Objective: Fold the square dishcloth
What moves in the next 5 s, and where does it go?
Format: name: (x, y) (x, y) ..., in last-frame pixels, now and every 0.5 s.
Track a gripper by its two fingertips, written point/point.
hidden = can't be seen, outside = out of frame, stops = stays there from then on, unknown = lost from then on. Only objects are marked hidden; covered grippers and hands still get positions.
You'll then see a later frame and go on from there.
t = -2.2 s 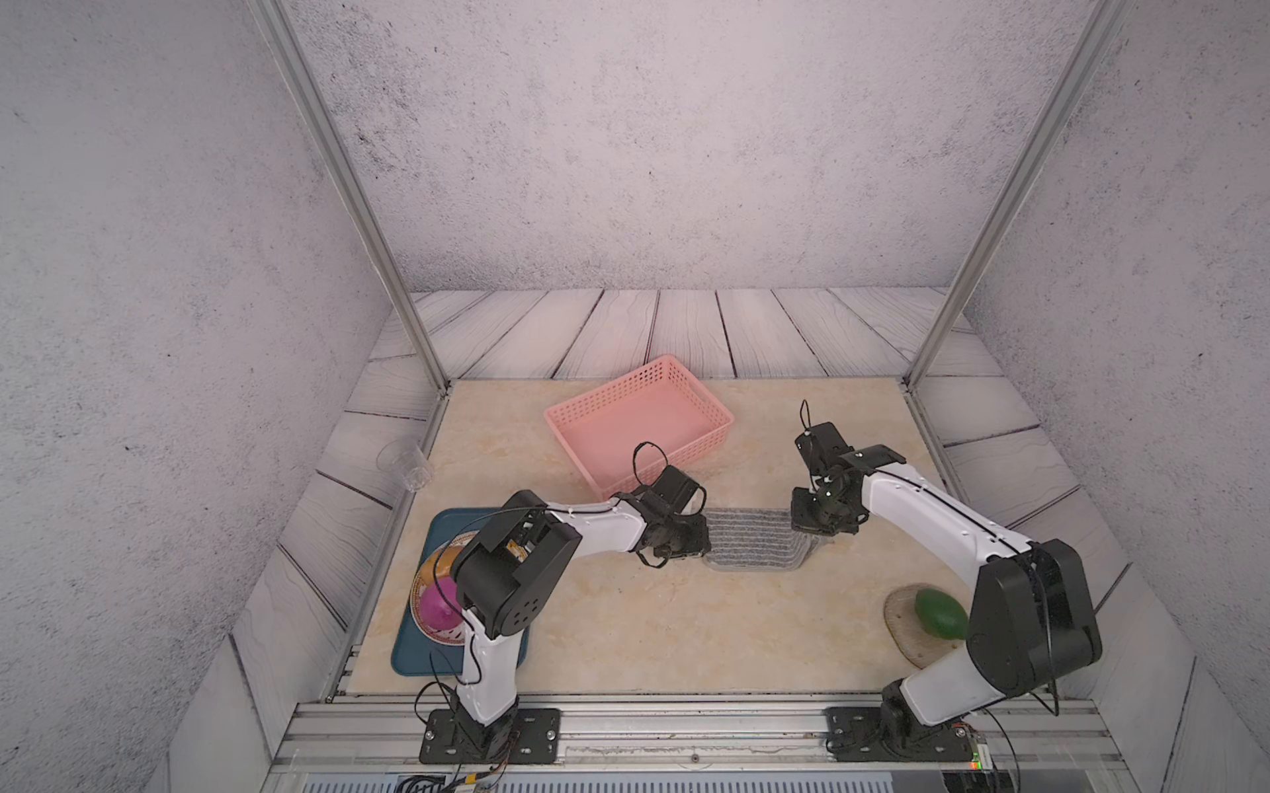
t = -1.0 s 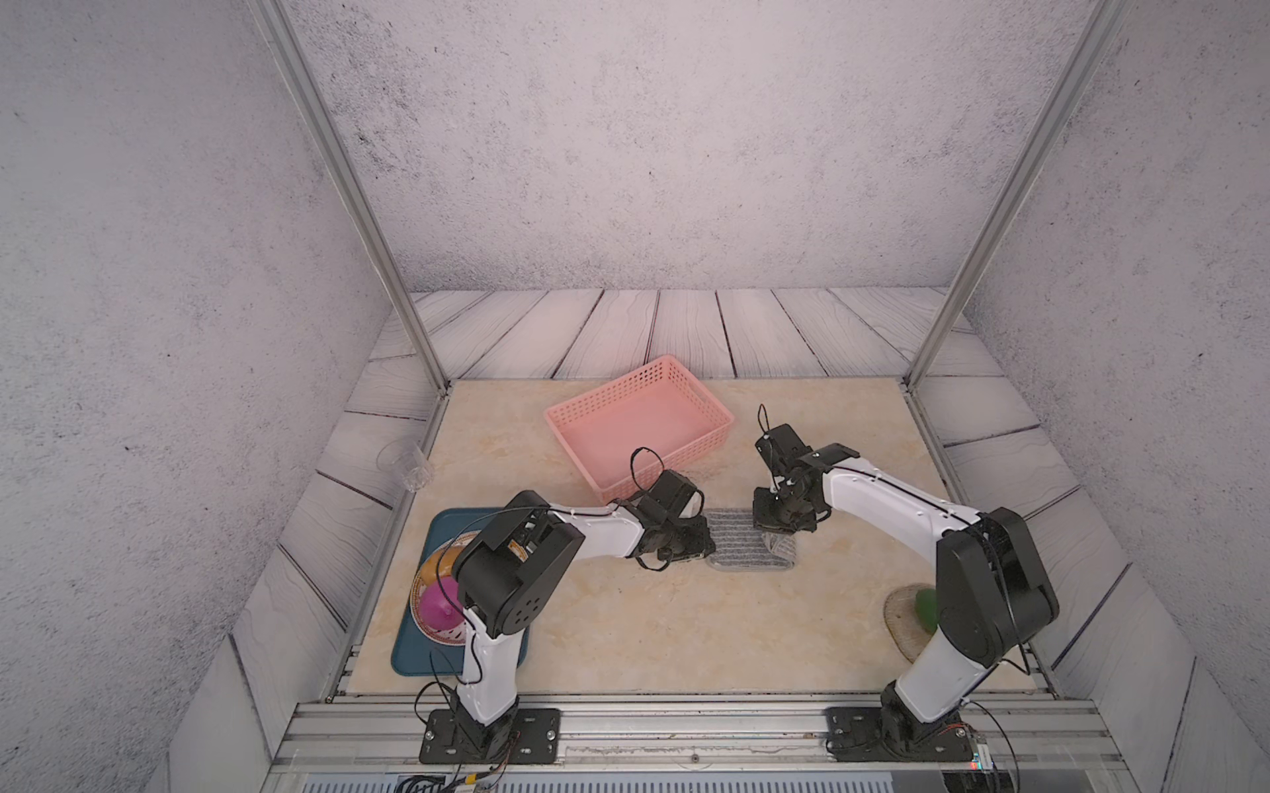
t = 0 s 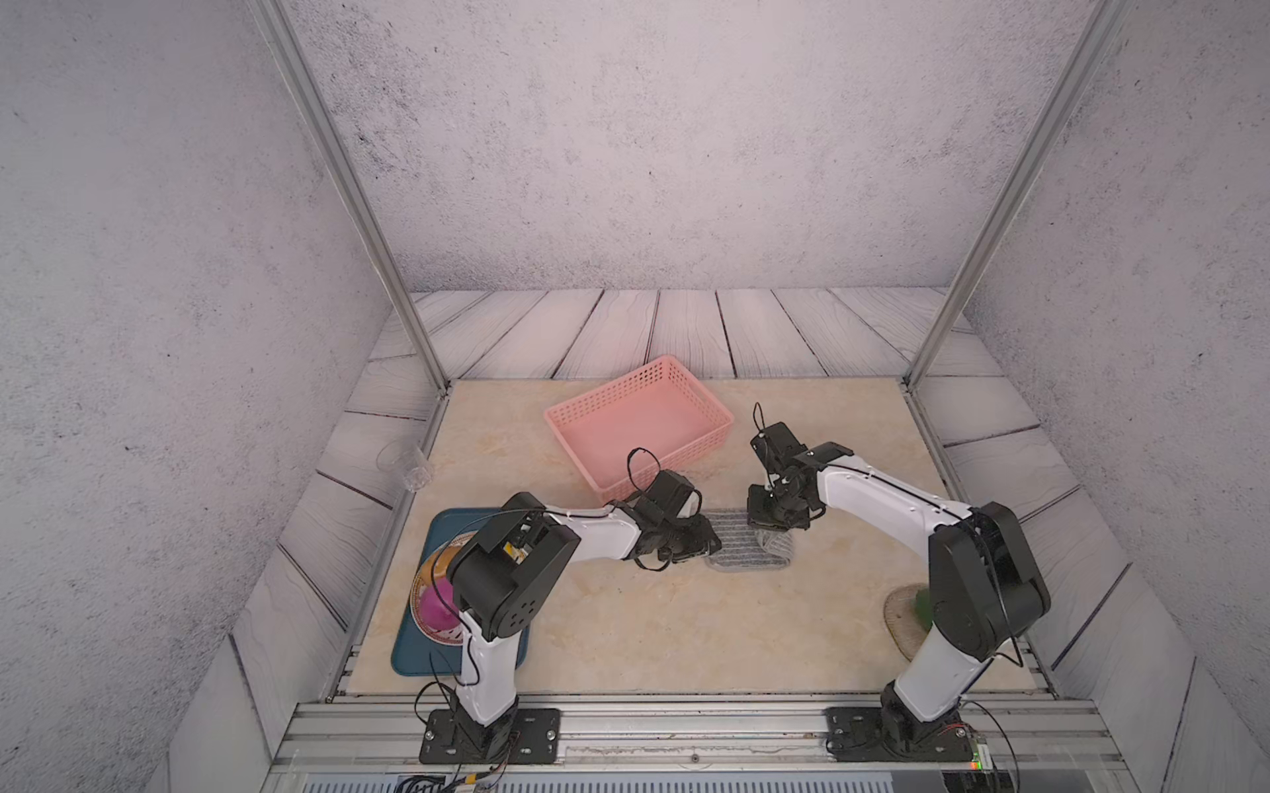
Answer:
robot's right gripper: (759, 525)/(759, 525) (753, 527)/(753, 527) (742, 526)/(742, 526) (740, 529)/(740, 529) (731, 532)/(731, 532) (722, 537)/(723, 537) (720, 540)/(720, 540) (719, 544)/(720, 544) stops

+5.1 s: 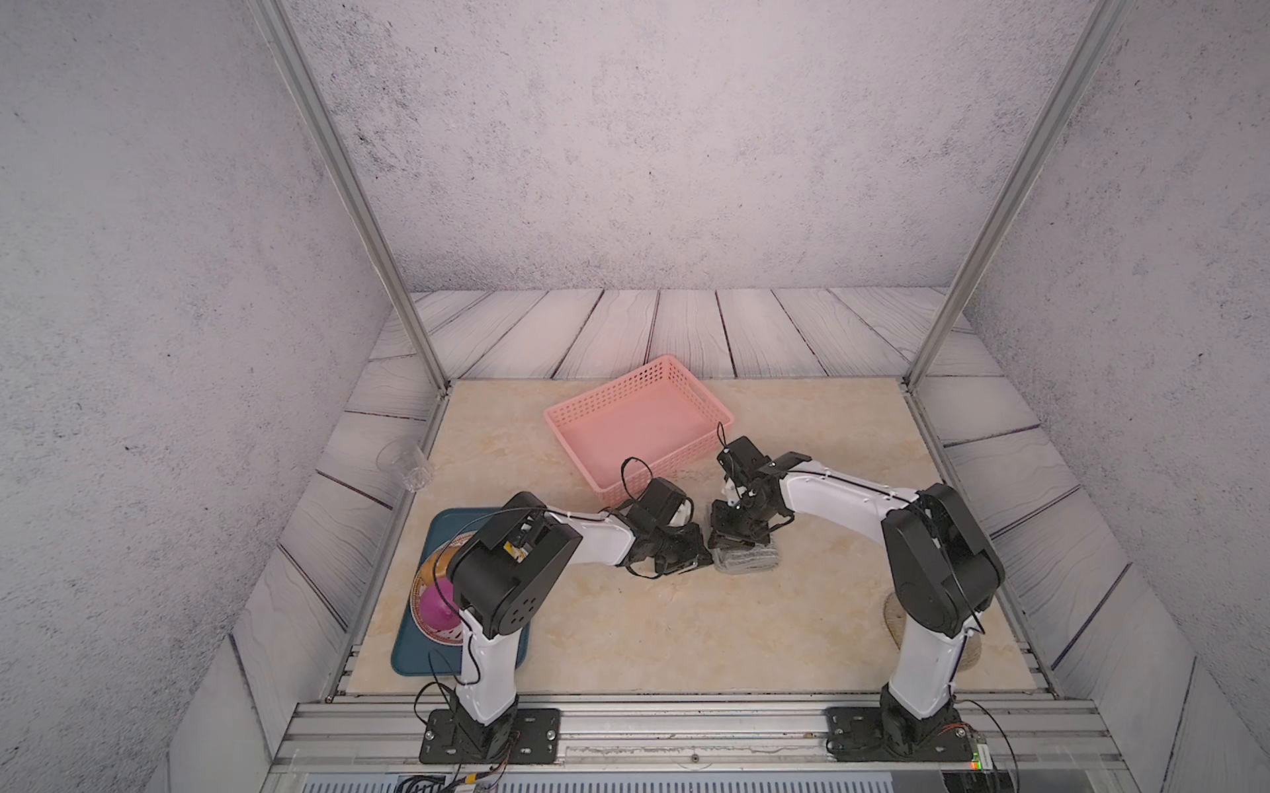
robot's left gripper: (710, 562)/(713, 561) (707, 561)/(711, 560) (685, 549)/(693, 548) (726, 534)/(734, 536) (717, 557)/(721, 558) (713, 560)/(716, 560) (722, 541)/(728, 542) (712, 523)/(717, 523) (705, 526)/(710, 526) (705, 527)/(714, 527) (712, 520)/(722, 520)
robot's right gripper: (711, 547)/(719, 548) (717, 527)/(724, 528) (758, 537)/(763, 538) (763, 544)/(769, 547) (761, 555)/(765, 558) (761, 557)/(764, 560) (764, 513)/(767, 516) (757, 503)/(760, 505) (757, 511)/(759, 512) (762, 512)/(763, 513) (769, 503)/(772, 505)

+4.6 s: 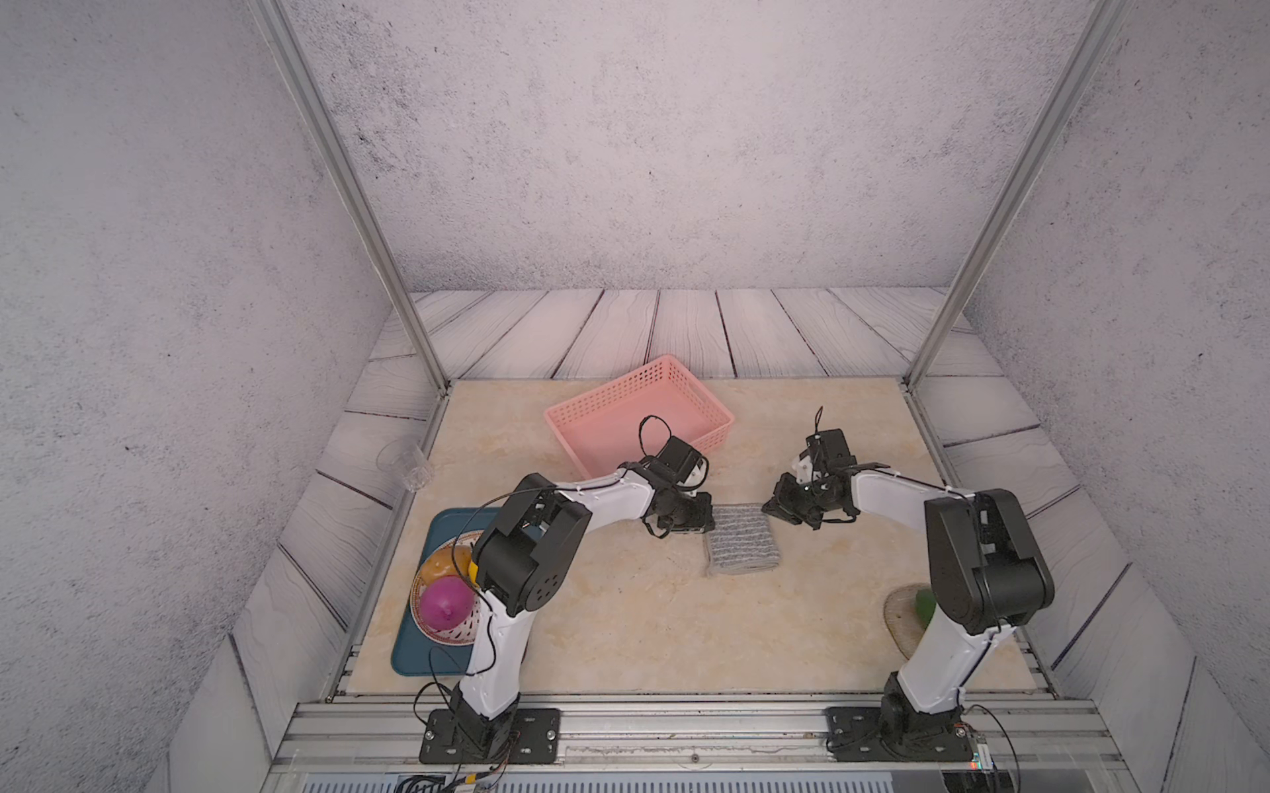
robot's left gripper: (704, 526)/(714, 526) (716, 529)/(726, 529) (719, 560)/(728, 561) (713, 569)/(721, 569) (707, 554)/(742, 558) (668, 506)/(713, 506) (567, 491)/(617, 481) (505, 487)/(555, 475) (472, 485)/(522, 474) (481, 485)/(530, 481) (489, 480)/(537, 479)
robot's right gripper: (766, 510)/(767, 511) (768, 511)/(771, 513) (761, 520)/(764, 523) (760, 532)/(762, 534) (768, 500)/(778, 506) (812, 462)/(859, 479) (870, 462)/(928, 482) (864, 472)/(921, 485) (874, 484)/(926, 501) (862, 483)/(911, 499) (841, 482)/(889, 489)

